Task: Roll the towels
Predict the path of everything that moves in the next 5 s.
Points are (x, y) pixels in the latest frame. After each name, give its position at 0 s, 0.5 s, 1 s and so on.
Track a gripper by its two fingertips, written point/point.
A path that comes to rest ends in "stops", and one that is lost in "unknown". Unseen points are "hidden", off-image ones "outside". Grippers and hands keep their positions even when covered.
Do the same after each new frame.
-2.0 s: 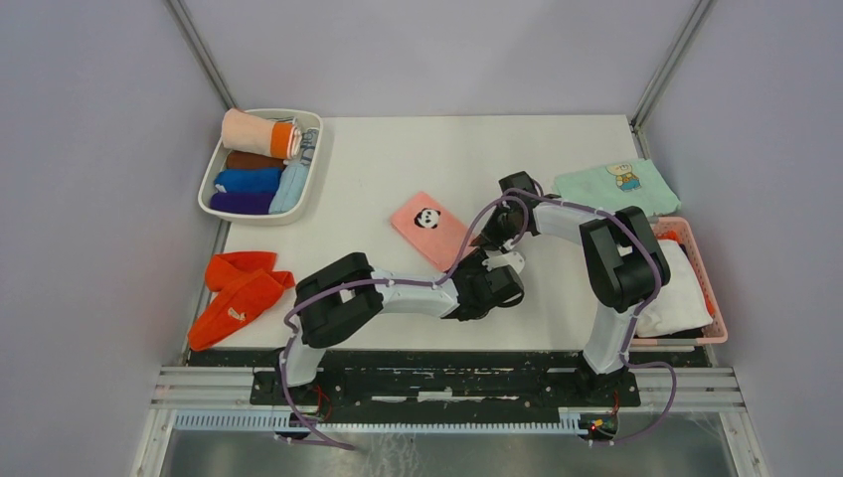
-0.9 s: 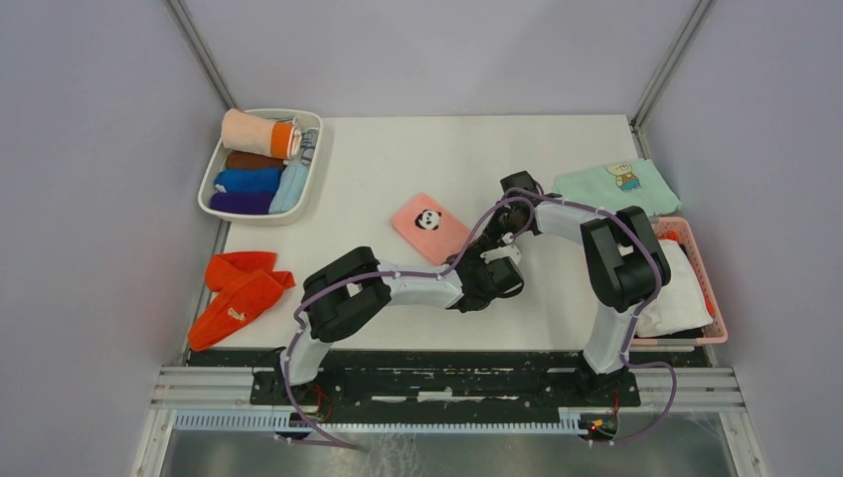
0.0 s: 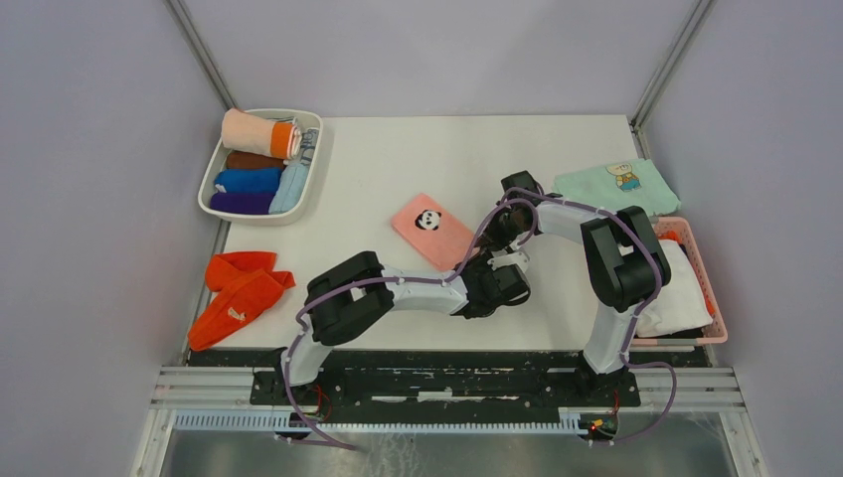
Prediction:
robot's left gripper: (460, 265)/(468, 275) (458, 263)/(465, 270) (462, 267)/(462, 267) (455, 256)/(455, 256) (454, 260)/(454, 260) (454, 261)/(454, 261) (443, 267)/(456, 263) (463, 261)/(482, 270) (465, 266)/(479, 276) (472, 269)/(482, 277) (472, 272)/(472, 272)
robot's right gripper: (476, 247)/(477, 247) (476, 247)/(477, 247) (475, 243)/(478, 245) (474, 232)/(486, 242) (462, 235)/(474, 246) (458, 241)/(462, 243) (472, 248)/(472, 248) (479, 254)/(479, 254) stops

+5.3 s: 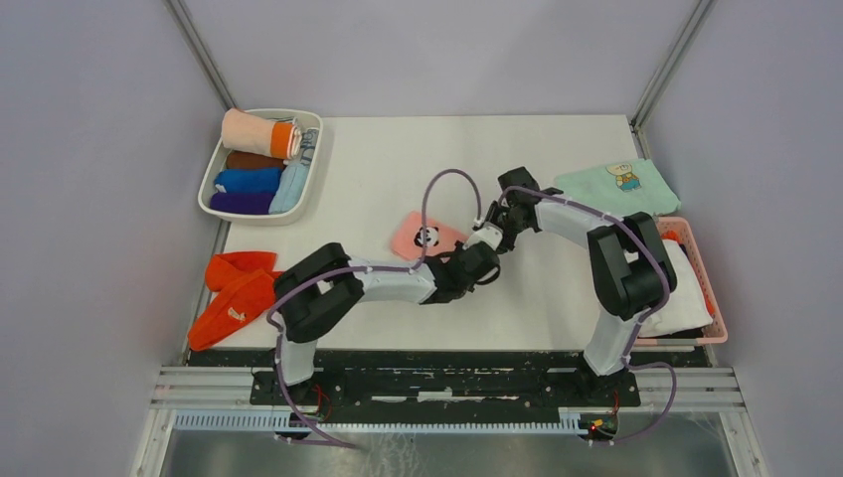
robot's left gripper: (466, 268)/(466, 268) (450, 258)/(450, 258) (447, 261)/(447, 261) (447, 261)/(447, 261) (442, 265)/(452, 258) (463, 261)/(483, 267) (457, 264)/(474, 273) (454, 264)/(469, 274) (455, 271)/(459, 274) (443, 269)/(447, 270) (434, 266)/(437, 265)
robot's right gripper: (473, 246)/(481, 251) (467, 228)/(480, 240) (449, 236)/(460, 248) (450, 246)/(452, 249) (458, 250)/(461, 252) (464, 255)/(467, 257) (465, 256)/(468, 258) (464, 257)/(467, 258) (464, 257)/(467, 259) (456, 246)/(468, 252) (441, 237)/(455, 248)

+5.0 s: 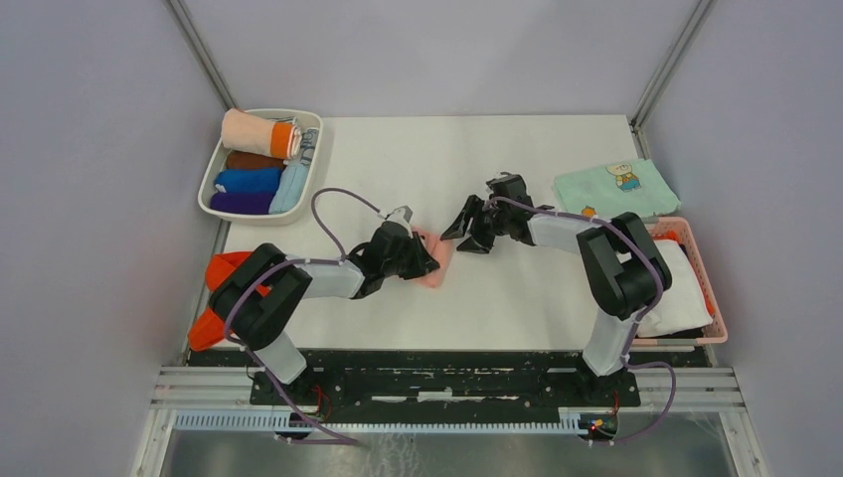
pink panda towel: (419, 254) (418, 254) (426, 259) (428, 257) (427, 256) (426, 254) (429, 249) (429, 248) (431, 248) (437, 252) (437, 252)
robot's left gripper: (435, 266)/(438, 265) (435, 267)/(437, 265) (431, 271)/(447, 267) (452, 267)/(475, 275) (447, 272)/(464, 282) (450, 273)/(453, 276) (444, 259)/(448, 259) (444, 257)/(447, 256) (442, 260)/(446, 257) (437, 264)/(456, 264) (451, 263)/(471, 273)
robot's right gripper: (443, 237)/(457, 247) (435, 246)/(443, 252) (450, 251)/(454, 254) (458, 255)/(463, 258) (459, 257)/(463, 259) (453, 254)/(463, 259) (448, 243)/(465, 256) (443, 235)/(456, 250) (448, 242)/(453, 247) (457, 248)/(462, 251) (459, 252)/(465, 255)

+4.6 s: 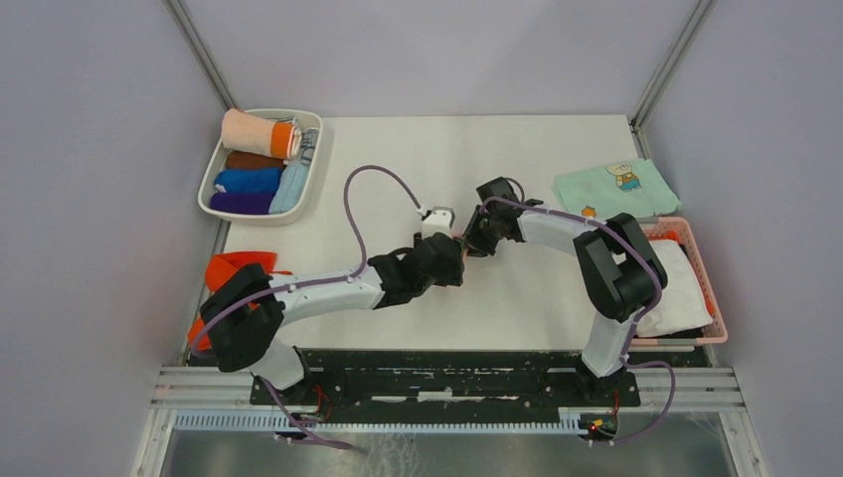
robot's left gripper: (441, 263)/(462, 266) (451, 265)/(469, 276) (452, 267)/(459, 272) (437, 259)/(442, 260) (436, 254)/(440, 253) (442, 252)/(444, 251) (437, 253)/(443, 251) (429, 262)/(450, 265) (442, 259)/(462, 268) (444, 265)/(451, 269) (432, 261)/(437, 261)
robot's right gripper: (458, 249)/(463, 252) (459, 252)/(465, 255) (457, 252)/(463, 255) (450, 240)/(467, 253) (444, 234)/(458, 249) (436, 227)/(449, 241) (445, 234)/(451, 239) (450, 242)/(457, 246) (453, 246)/(460, 251) (451, 247)/(460, 252) (449, 238)/(464, 252)

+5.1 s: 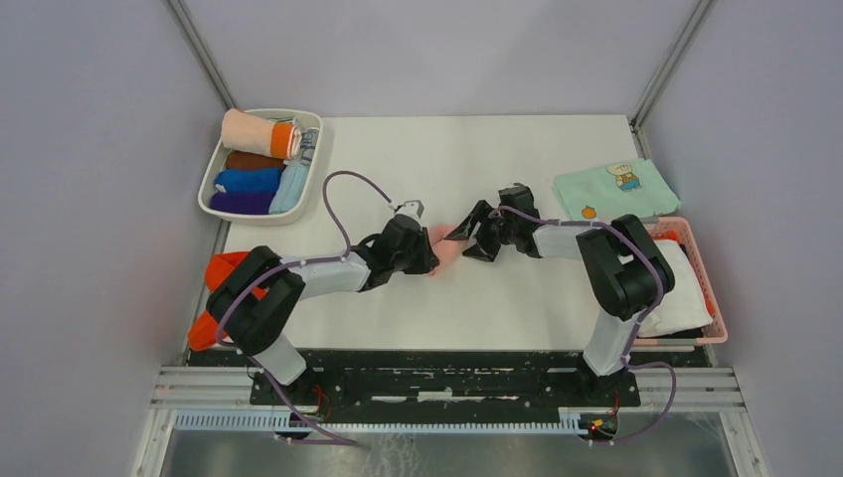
robot's left gripper: (431, 260)/(436, 260) (439, 262)/(443, 261) (430, 263)/(449, 262) (449, 261)/(470, 272) (453, 260)/(469, 274) (448, 259)/(464, 271) (444, 256)/(459, 269) (443, 257)/(457, 270) (444, 263)/(451, 268) (439, 254)/(447, 257) (438, 253)/(447, 255)

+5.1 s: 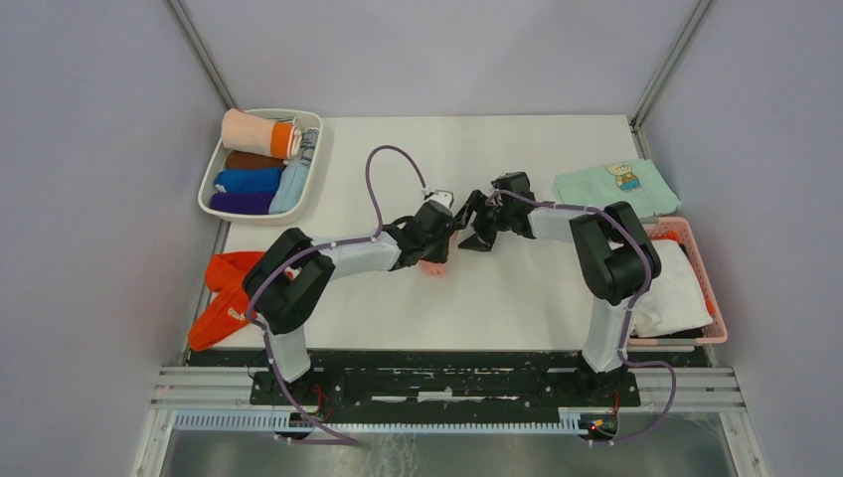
pink panda towel: (439, 250) (436, 252) (433, 256) (432, 256) (432, 256) (432, 258) (411, 252) (355, 223) (297, 192) (263, 170) (266, 165)
robot's left gripper: (439, 252)/(448, 254) (437, 253)/(449, 256) (420, 257)/(444, 262) (413, 260)/(442, 263) (419, 261)/(445, 263) (429, 261)/(442, 261) (421, 264)/(432, 262) (342, 226)/(352, 217) (253, 174)/(259, 163) (248, 170)/(252, 159) (256, 170)/(260, 158)
robot's right gripper: (444, 230)/(459, 245) (438, 237)/(447, 245) (435, 243)/(443, 249) (434, 243)/(442, 249) (432, 243)/(441, 249) (431, 243)/(439, 247) (432, 240)/(452, 249) (480, 223)/(505, 233) (493, 229)/(522, 240) (500, 228)/(531, 240) (503, 232)/(533, 244)

